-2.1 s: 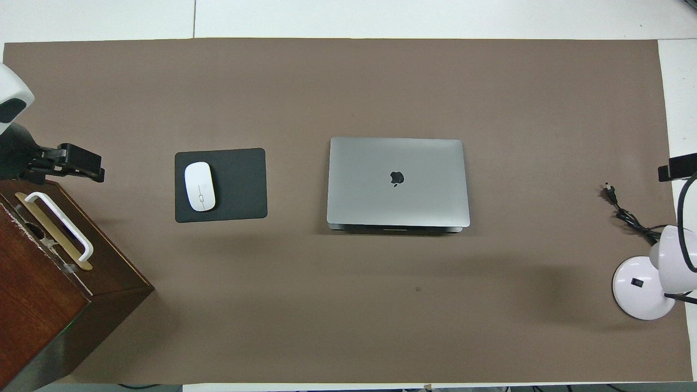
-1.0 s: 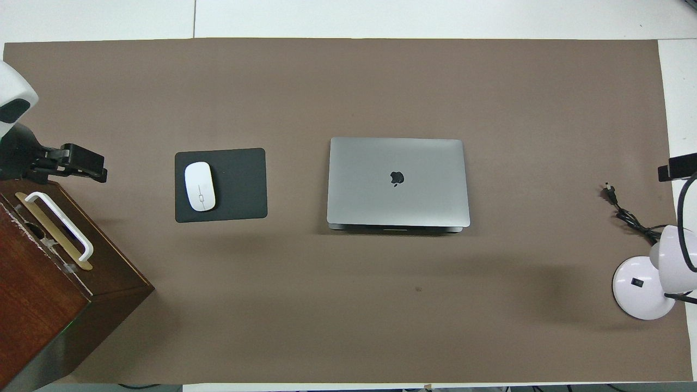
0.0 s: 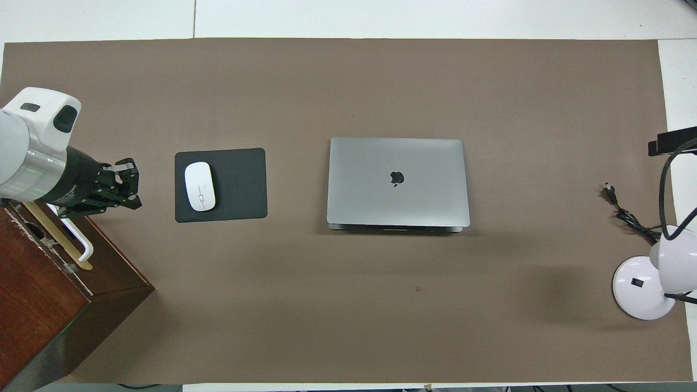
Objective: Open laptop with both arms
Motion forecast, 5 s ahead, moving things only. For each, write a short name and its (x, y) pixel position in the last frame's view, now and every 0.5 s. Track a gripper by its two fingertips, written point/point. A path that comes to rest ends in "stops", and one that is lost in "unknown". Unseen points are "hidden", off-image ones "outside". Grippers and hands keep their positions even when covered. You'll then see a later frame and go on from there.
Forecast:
robot's left gripper: (136, 201)/(135, 202) (181, 201)/(180, 201) (202, 206)/(202, 207) (227, 207)/(227, 207) (255, 203)/(255, 203) (287, 210)/(287, 211) (298, 216)/(298, 216) (318, 222)/(318, 222) (332, 222)/(332, 222) (334, 218)/(334, 218) (336, 211)/(336, 211)
robot's right gripper: outside/(655, 148) (692, 130)/(643, 130) (660, 123)/(611, 117) (594, 119)/(551, 98) (533, 117)/(508, 83) (499, 141)/(482, 105) (462, 185)/(449, 149) (422, 220)/(413, 179) (422, 237)/(413, 197) (438, 239)/(426, 204) (439, 239)/(426, 206)

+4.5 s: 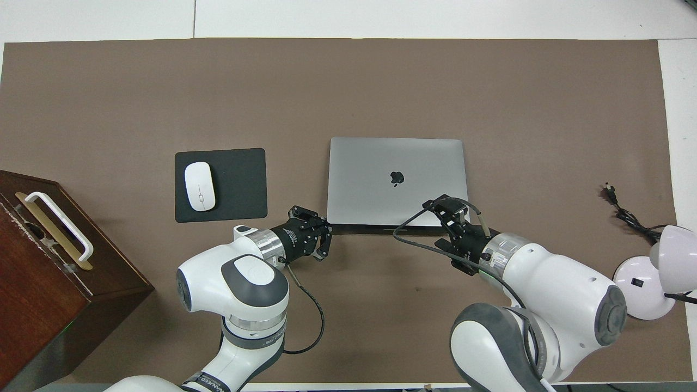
robot's right gripper: (438, 240)/(426, 205) (439, 239)/(426, 206) (437, 243)/(423, 210) (437, 244)/(423, 211) (443, 239)/(431, 206) (446, 231)/(433, 198) (450, 226)/(438, 193) (452, 221)/(440, 188) (451, 208)/(440, 174) (451, 184)/(441, 148) (450, 161)/(443, 123)

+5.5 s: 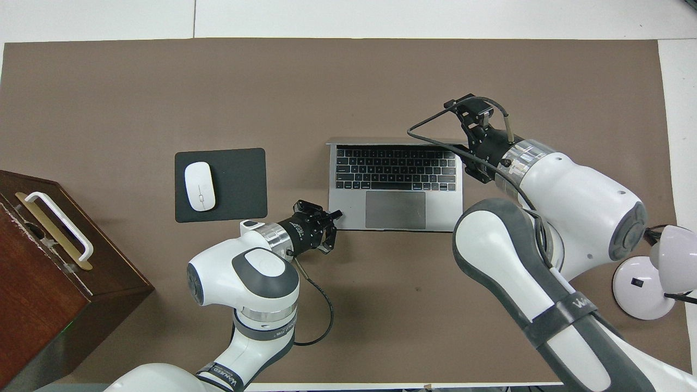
silver laptop: (397, 184) (397, 176) (398, 170) (399, 164) stops
robot's left gripper: (338, 212)/(338, 212) (338, 212)/(338, 212) (338, 212)/(339, 212) (338, 212)/(339, 212) (338, 212)/(339, 212) (338, 212)/(339, 212) (338, 212)/(339, 212) (339, 207)/(340, 208) (324, 186)/(324, 186) (282, 146)/(282, 146) (251, 126)/(251, 126)
robot's right gripper: (454, 144)/(448, 104) (459, 125)/(455, 84) (459, 117)/(455, 75) (460, 105)/(456, 63) (462, 99)/(459, 55) (468, 102)/(466, 55) (497, 113)/(499, 62) (541, 127)/(538, 76) (591, 140)/(574, 95) (638, 160)/(598, 132) (680, 170)/(621, 163)

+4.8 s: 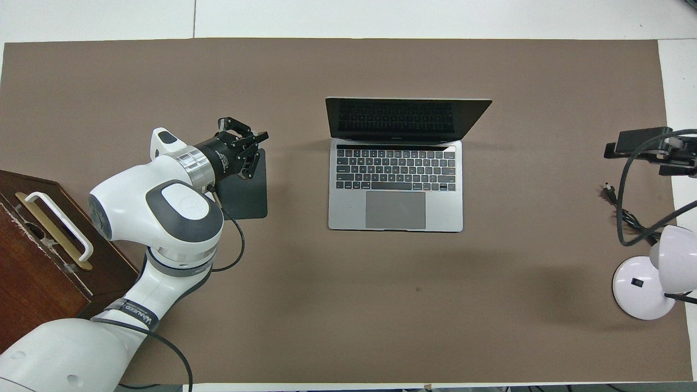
robot's left gripper: (263, 132)/(263, 133) (231, 125)/(231, 126) (178, 142)/(178, 142) (143, 186)/(143, 186) (105, 219)/(105, 219) (109, 212)/(82, 223) (122, 197)/(75, 215) (127, 181)/(79, 199) (118, 176)/(68, 195) (108, 173)/(56, 191) (111, 175)/(58, 193)
robot's right gripper: (661, 166)/(609, 150) (680, 183)/(621, 179) outside/(647, 170) outside/(667, 168) stops

